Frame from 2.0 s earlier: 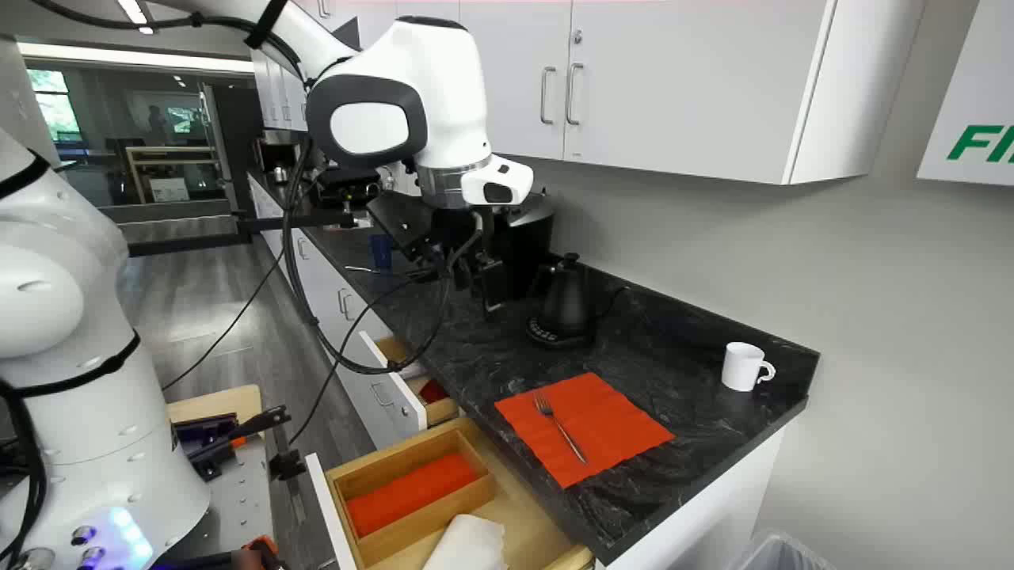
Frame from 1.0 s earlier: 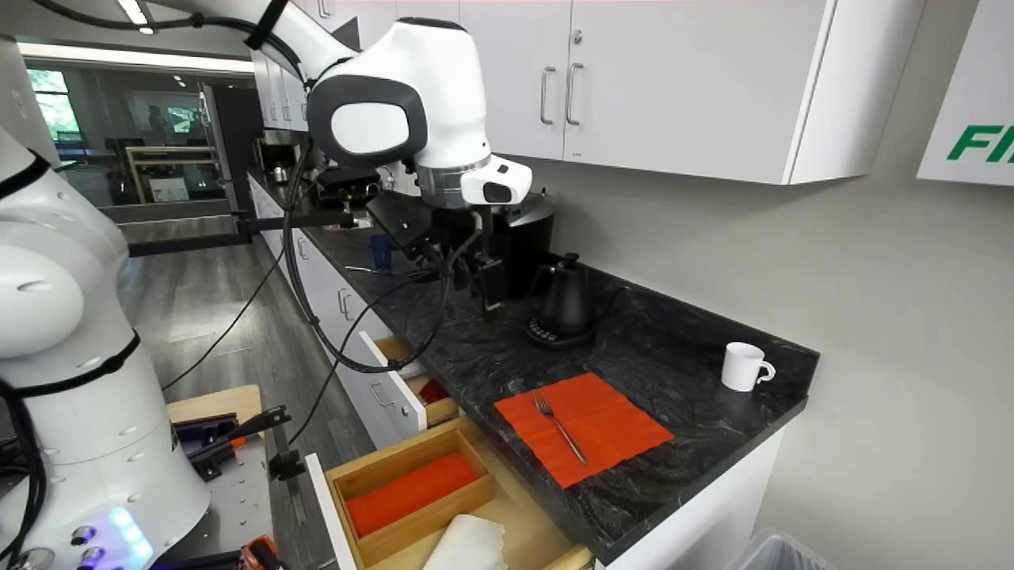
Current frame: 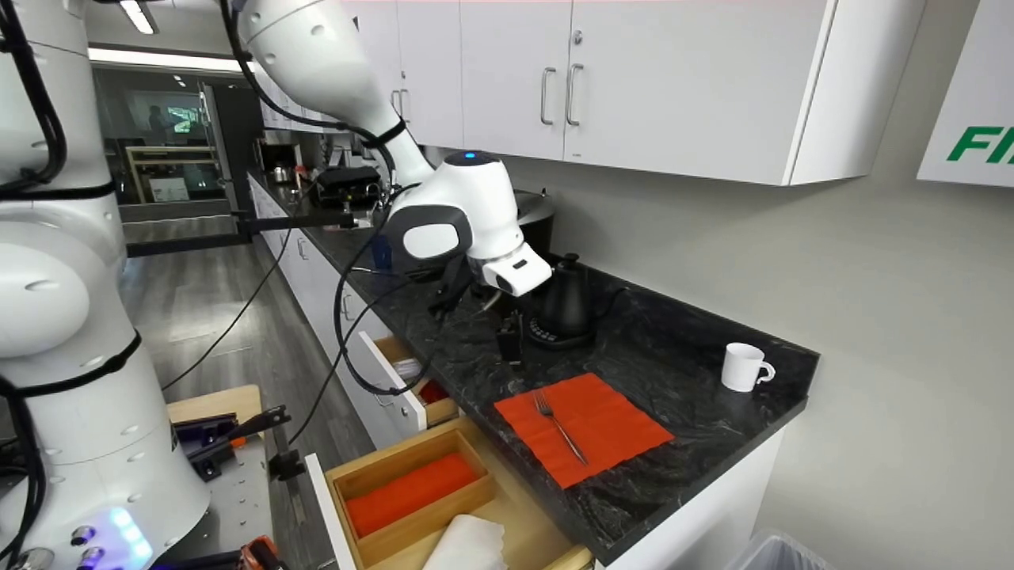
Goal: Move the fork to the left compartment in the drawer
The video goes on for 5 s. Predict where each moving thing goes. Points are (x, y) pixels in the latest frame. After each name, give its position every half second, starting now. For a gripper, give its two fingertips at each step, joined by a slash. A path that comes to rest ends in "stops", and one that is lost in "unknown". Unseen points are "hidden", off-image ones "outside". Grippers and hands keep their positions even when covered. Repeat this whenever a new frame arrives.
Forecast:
gripper: (521, 368)/(526, 334) (554, 388)/(574, 356) (569, 396)/(601, 370) (542, 418)/(585, 406) (523, 415)/(567, 408) (528, 421)/(571, 410) (543, 425)/(586, 410) (545, 426)/(587, 411) (549, 430)/(591, 414) (550, 428)/(591, 412) (552, 422)/(589, 407)

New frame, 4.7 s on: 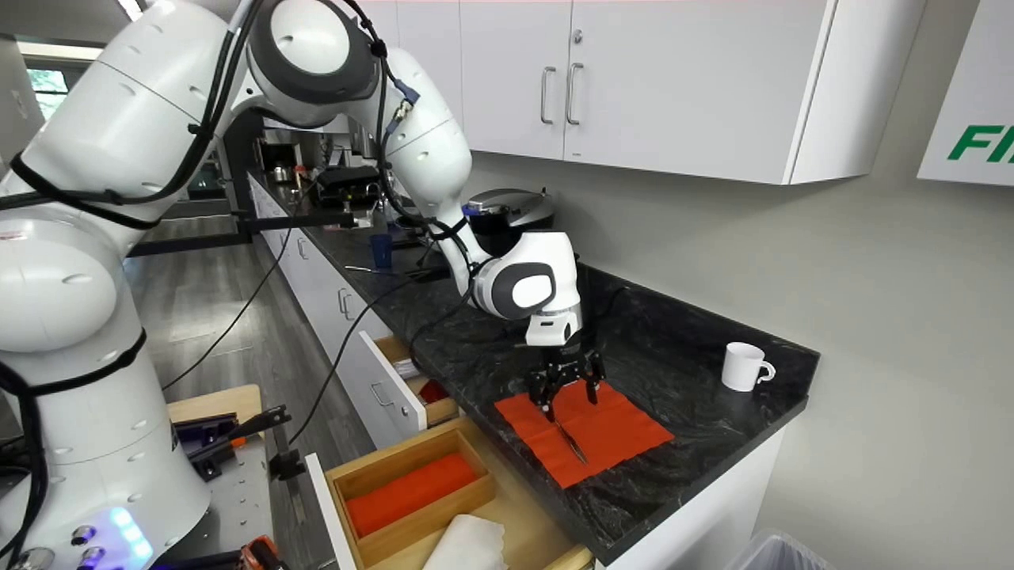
red cloth napkin: (581, 427) (578, 433) (577, 437) (577, 440) (577, 440) (576, 440) (570, 443) (567, 443) (571, 432) (574, 422) (576, 425)
gripper: (554, 420)/(592, 403) (548, 426)/(587, 415) (546, 430)/(587, 420) (549, 415)/(590, 404) (535, 424)/(578, 418) (529, 430)/(569, 426) (541, 433)/(560, 431) (550, 432)/(552, 432) (556, 426)/(558, 426) (567, 395)/(569, 394) (559, 401)/(561, 400)

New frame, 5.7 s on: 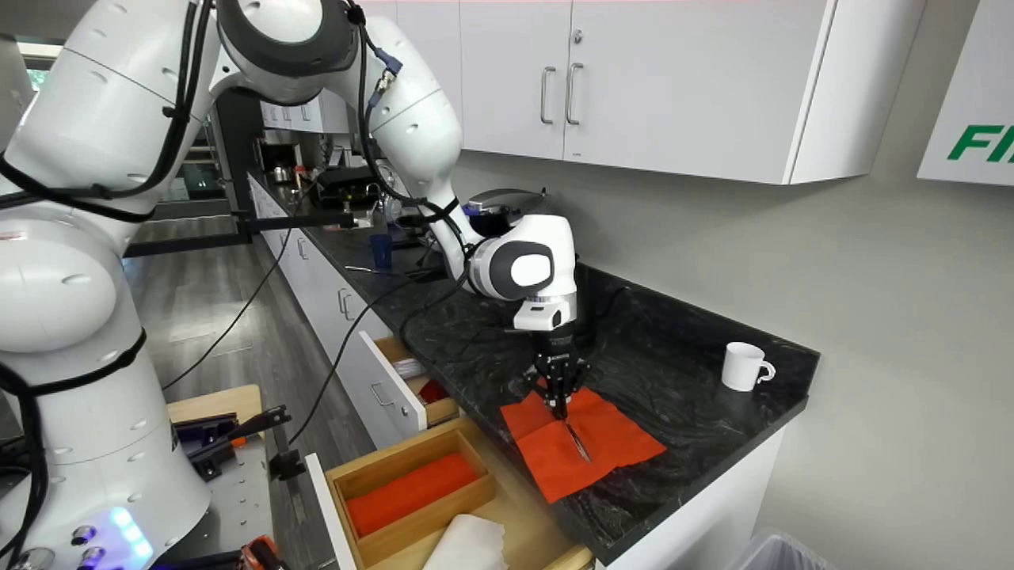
silver fork: (567, 424) (565, 434) (562, 442) (562, 442) (563, 442) (569, 441) (572, 437) (565, 427) (555, 418) (540, 414) (529, 411)
gripper: (560, 417)/(563, 416) (560, 426)/(564, 425) (552, 429)/(578, 422) (543, 433)/(587, 422) (555, 438)/(584, 430) (566, 438)/(575, 436) (580, 423)/(583, 422) (577, 406)/(580, 405) (552, 415)/(556, 415) (534, 410)/(537, 411) (531, 409)/(535, 410)

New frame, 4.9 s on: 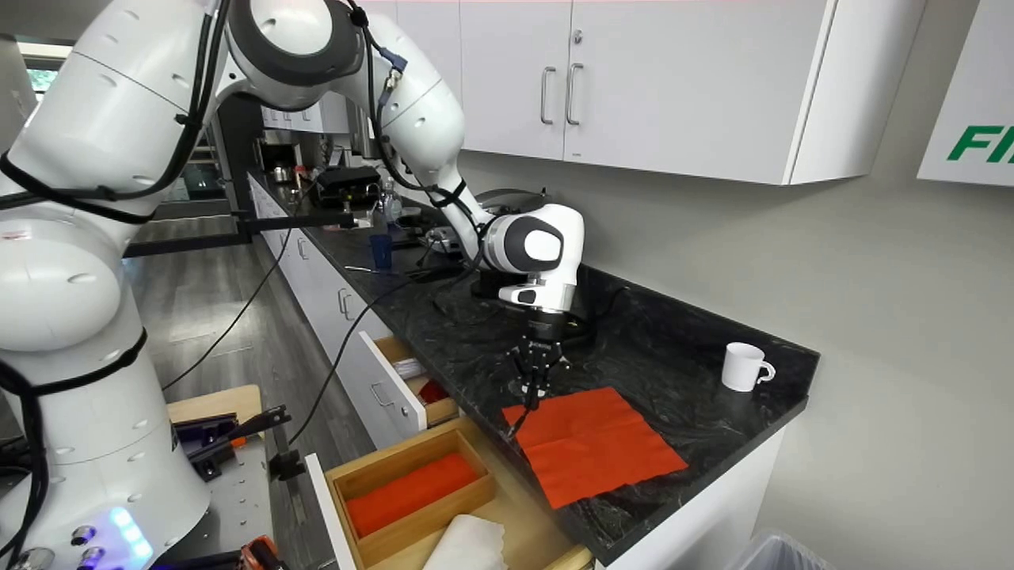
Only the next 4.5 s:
silver fork: (529, 410) (528, 412) (514, 410) (491, 418) (450, 423) (416, 421) (400, 422) (410, 437) (423, 495) (425, 503)
gripper: (532, 408)/(535, 409) (531, 413)/(534, 414) (520, 405)/(524, 406) (501, 414)/(504, 415) (460, 420)/(463, 420) (417, 410)/(419, 411) (406, 417)/(408, 419) (415, 431)/(416, 433) (430, 440)/(438, 446) (429, 432)/(448, 447)

